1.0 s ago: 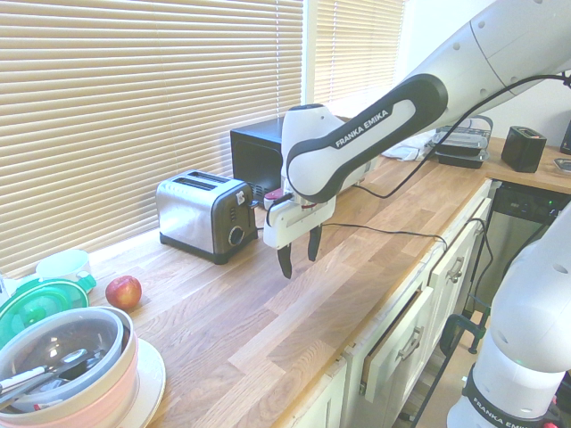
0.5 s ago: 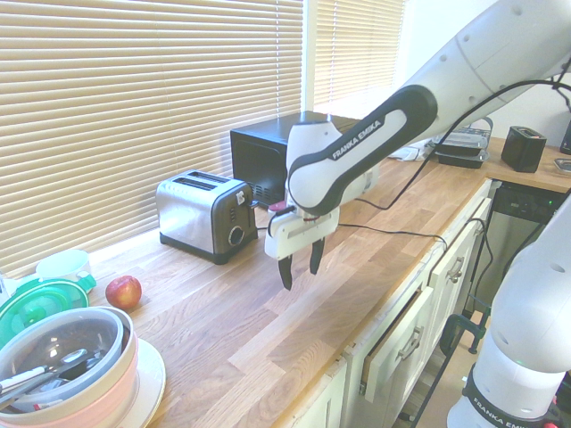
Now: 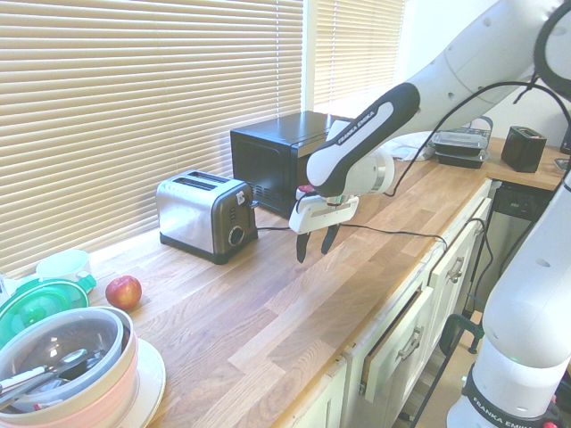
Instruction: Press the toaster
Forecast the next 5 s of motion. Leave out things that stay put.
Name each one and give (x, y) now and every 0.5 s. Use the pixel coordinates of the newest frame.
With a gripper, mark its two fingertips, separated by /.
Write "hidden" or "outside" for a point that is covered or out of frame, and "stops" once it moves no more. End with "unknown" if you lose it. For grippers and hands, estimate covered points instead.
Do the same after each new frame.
robot gripper: (302, 262)/(324, 254) (281, 234)/(305, 228) (260, 205)/(286, 202) (241, 200)/(269, 196) (241, 202)/(268, 198) (247, 205)/(268, 202) (246, 203)/(254, 202) (246, 201)/(250, 200) (247, 203)/(250, 203) (248, 208)/(251, 207) (249, 212)/(252, 211)

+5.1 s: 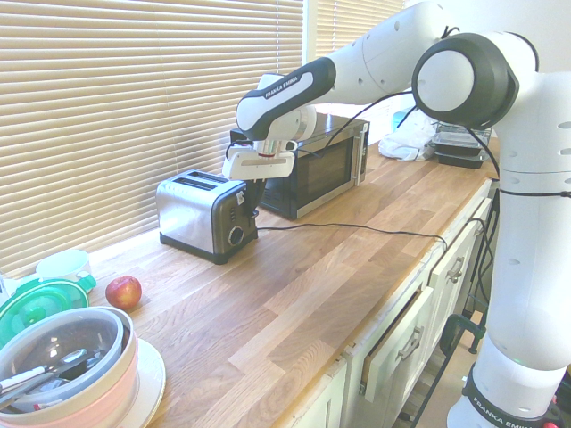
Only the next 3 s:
robot gripper: (249, 212)/(252, 211) (249, 219)/(252, 218) (249, 222)/(252, 221) (255, 217)/(258, 216) (271, 221)/(275, 220) (286, 246)/(290, 245) (299, 257)/(303, 256)

